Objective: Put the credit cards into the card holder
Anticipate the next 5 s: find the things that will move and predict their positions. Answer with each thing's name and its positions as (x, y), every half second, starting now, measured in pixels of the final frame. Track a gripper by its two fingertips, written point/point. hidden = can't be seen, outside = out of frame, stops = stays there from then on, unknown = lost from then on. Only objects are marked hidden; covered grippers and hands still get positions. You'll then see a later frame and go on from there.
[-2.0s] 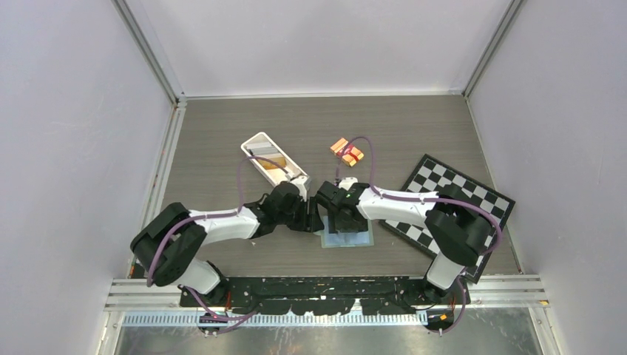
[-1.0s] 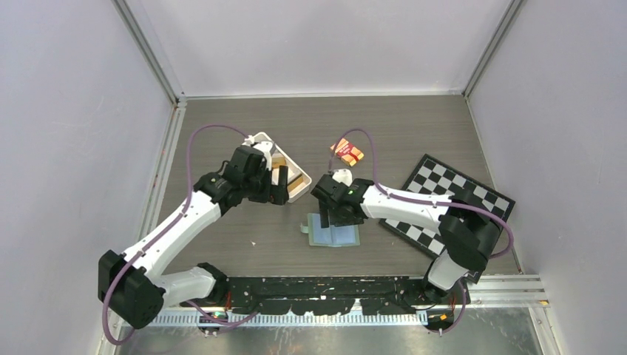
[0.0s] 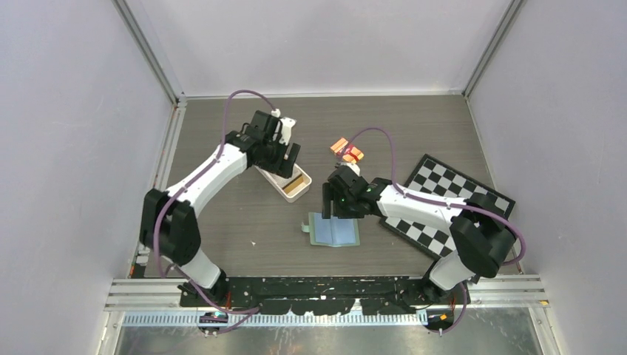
orange credit card: (293, 183) (293, 183) (293, 183) (292, 182) hidden hidden (273, 162) (273, 162) (273, 160) stops
robot's left gripper: (271, 166)/(291, 174) (283, 174)/(298, 181) (291, 179)/(300, 183) (291, 182)/(300, 186) (292, 181)/(299, 184) (289, 177)/(299, 181) (265, 142)/(284, 152) (259, 147)/(276, 161) (259, 147)/(273, 158) (261, 146)/(269, 152) (268, 151)/(269, 152)

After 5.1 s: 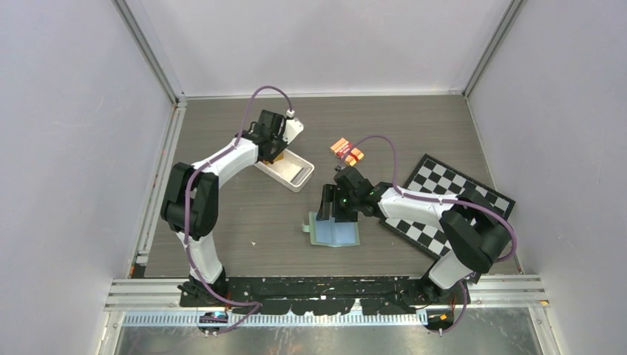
orange credit card: (272, 156) (269, 156) (274, 150) (297, 163) (320, 178) (330, 187) (349, 210) (343, 219) (341, 225) stops
robot's left gripper: (269, 153)/(270, 153) (268, 152)/(268, 152) (278, 144)/(278, 144) (307, 170)/(307, 170) (316, 176)/(316, 176) (300, 177)/(315, 184) (292, 219)/(312, 221) (300, 219)/(319, 219) (306, 224)/(314, 224) stops
robot's right gripper: (318, 218)/(335, 220) (318, 217)/(335, 218) (324, 198)/(341, 200) (329, 182)/(340, 180) (323, 180)/(324, 180) (333, 187)/(333, 187) (349, 212)/(349, 212) (345, 221)/(345, 221) (343, 226)/(343, 226) stops

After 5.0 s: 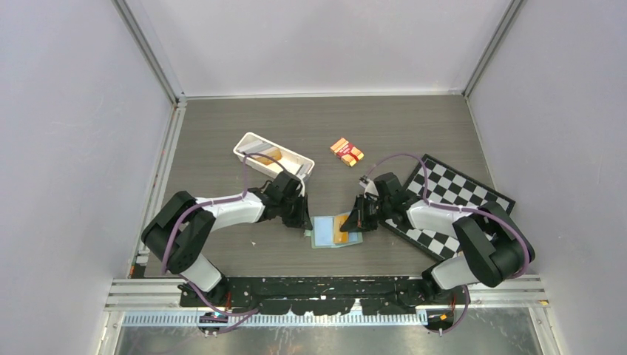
orange credit card: (341, 229) (340, 231) (338, 231) (336, 231) (335, 231) (336, 231) (333, 231) (328, 231) stops
robot's right gripper: (342, 229)/(342, 229) (341, 231)/(341, 231) (339, 232)/(339, 232) (337, 232)/(337, 232) (334, 230)/(337, 232) (341, 226)/(349, 228) (337, 229)/(344, 231) (327, 229)/(334, 230) (330, 222)/(339, 224) (349, 223)/(358, 225) (351, 227)/(359, 229)

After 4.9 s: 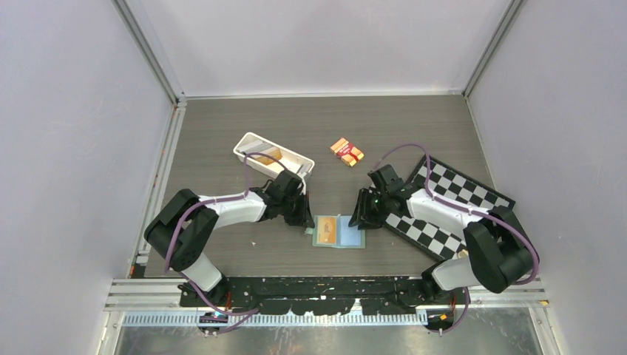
orange credit card: (269, 157) (269, 157) (269, 157) (269, 157) (269, 157) (269, 157) (269, 157) (268, 156) (266, 155) (270, 156) (283, 162)
robot's left gripper: (313, 225)/(313, 225) (313, 225)/(313, 225) (313, 225)/(313, 225) (313, 225)/(313, 225) (300, 219)/(311, 220) (262, 150)/(285, 153) (254, 147)/(276, 159) (252, 145)/(269, 156) (255, 145)/(266, 153) (260, 149)/(263, 151) (263, 147)/(264, 148)
robot's right gripper: (350, 225)/(358, 227) (348, 226)/(356, 228) (340, 223)/(346, 225) (326, 221)/(334, 223) (332, 214)/(343, 216) (344, 201)/(356, 204) (349, 208)/(360, 211) stops

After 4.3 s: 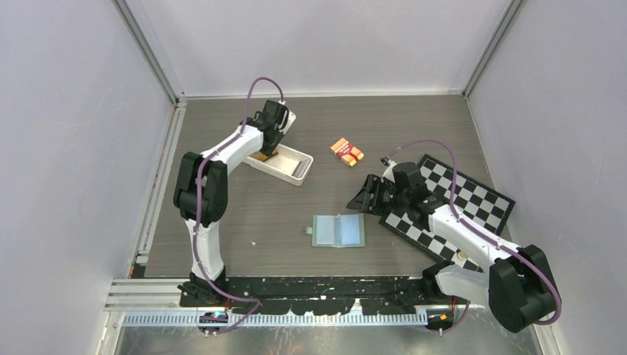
orange credit card: (265, 154) (279, 160) (292, 166) (309, 174) (330, 188) (334, 194) (343, 216) (343, 226) stops
robot's left gripper: (259, 148)/(264, 151) (263, 148)/(264, 148) (268, 153)/(269, 153) (308, 175)/(309, 175) (326, 186)/(326, 186) (322, 188)/(330, 189) (312, 214)/(325, 214) (306, 224)/(321, 227) (305, 226)/(316, 228) stops
robot's right gripper: (349, 205)/(360, 209) (349, 207)/(360, 211) (348, 205)/(358, 208) (340, 187)/(347, 188) (336, 183)/(339, 184) (338, 188)/(338, 188) (348, 218)/(348, 218) (348, 226)/(348, 226) stops

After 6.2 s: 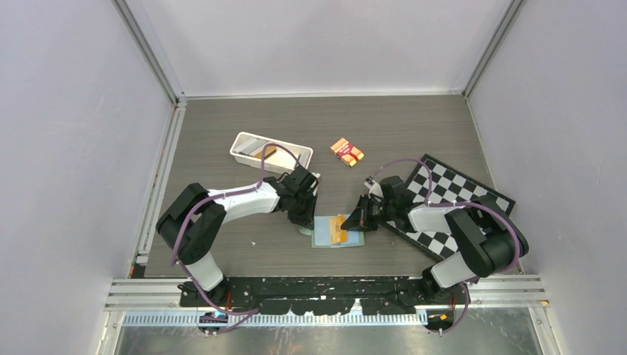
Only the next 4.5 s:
robot's right gripper: (342, 227)/(342, 227) (343, 228)/(346, 229) (342, 232)/(348, 233) (335, 232)/(340, 232) (328, 232)/(333, 232) (334, 227)/(343, 228) (347, 228)/(357, 229) (350, 228)/(359, 229) (349, 228)/(353, 228) (340, 224)/(345, 225)

